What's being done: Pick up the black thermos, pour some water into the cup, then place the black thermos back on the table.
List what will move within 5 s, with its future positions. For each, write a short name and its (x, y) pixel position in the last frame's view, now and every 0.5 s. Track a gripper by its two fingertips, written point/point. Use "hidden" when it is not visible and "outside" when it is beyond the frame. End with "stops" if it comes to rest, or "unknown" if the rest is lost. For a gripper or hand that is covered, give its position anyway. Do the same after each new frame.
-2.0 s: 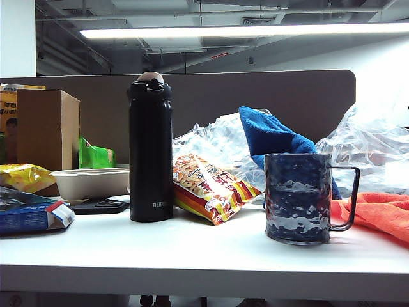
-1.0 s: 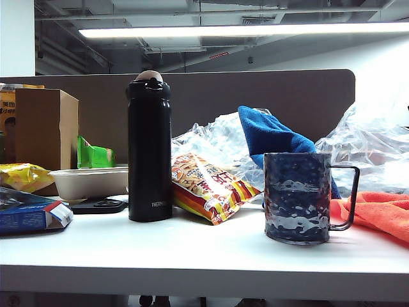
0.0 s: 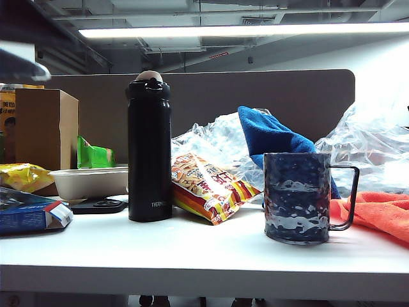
black thermos: (150, 148) (150, 148) (150, 148) (150, 148) (150, 148) (150, 148) (151, 148) (152, 148) (160, 133) (176, 100) (212, 114)
robot's left gripper: (39, 66)/(71, 40) (64, 116)/(98, 104) (86, 142)/(117, 135) (120, 152)/(148, 146) (127, 151)/(155, 149) (139, 150)/(166, 146) (146, 150)/(172, 146) (149, 158)/(169, 157) (152, 144)/(171, 143) (171, 112)/(190, 110) (206, 112)/(221, 133)
robot's right gripper: outside outside outside outside/(320, 27) outside/(319, 27) outside/(319, 29) (275, 3)/(320, 34) (275, 4)/(320, 35) (275, 4)/(320, 35) (277, 19)/(322, 48) (317, 82)/(320, 84)

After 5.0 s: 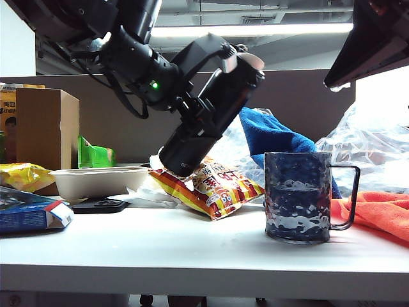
black thermos: (212, 114) (223, 111) (238, 110) (245, 103) (251, 101) (248, 98) (251, 89) (247, 88) (248, 85) (249, 73) (214, 47)
robot's left gripper: (206, 112)/(221, 133) (219, 111)/(224, 142) (238, 101)/(236, 136) (245, 88)/(238, 125) (255, 78)/(244, 116) (255, 74)/(243, 112) (260, 60)/(249, 98) (257, 62)/(244, 99) (257, 61)/(244, 99) (251, 62)/(249, 100) (203, 63)/(230, 75)
robot's right gripper: (318, 83)/(320, 84) (320, 103)/(323, 104) (315, 98)/(317, 98) (320, 108)/(322, 109) (320, 110)/(322, 111) (321, 114)/(323, 115) (320, 113)/(322, 114) (319, 113)/(321, 114) (319, 113)/(321, 114) (319, 112)/(321, 113) (325, 13)/(327, 14)

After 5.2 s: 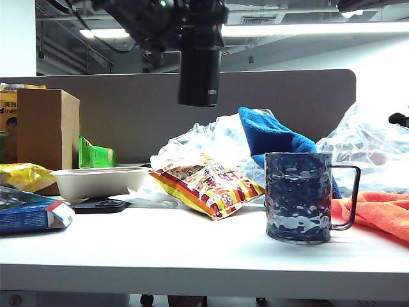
black thermos: (203, 38) (152, 87) (140, 119) (153, 145) stops
robot's left gripper: (192, 44)/(223, 44) (144, 101)/(178, 97) (136, 150)/(169, 148) (142, 159)/(179, 157) (137, 155)/(181, 150) (125, 82)/(137, 73) (88, 61)/(89, 59) (23, 61)/(24, 60) (10, 123)/(11, 122) (3, 170)/(4, 169) (4, 162)/(6, 161)
robot's right gripper: (334, 5)/(336, 7) (304, 36)/(306, 38) (298, 47)/(300, 49) (299, 56)/(301, 57) (305, 57)/(308, 59) (371, 15)/(373, 18) (393, 49)/(396, 51) (398, 104)/(401, 106) (402, 120)/(404, 122) (401, 136)/(403, 138) (402, 137)/(405, 138)

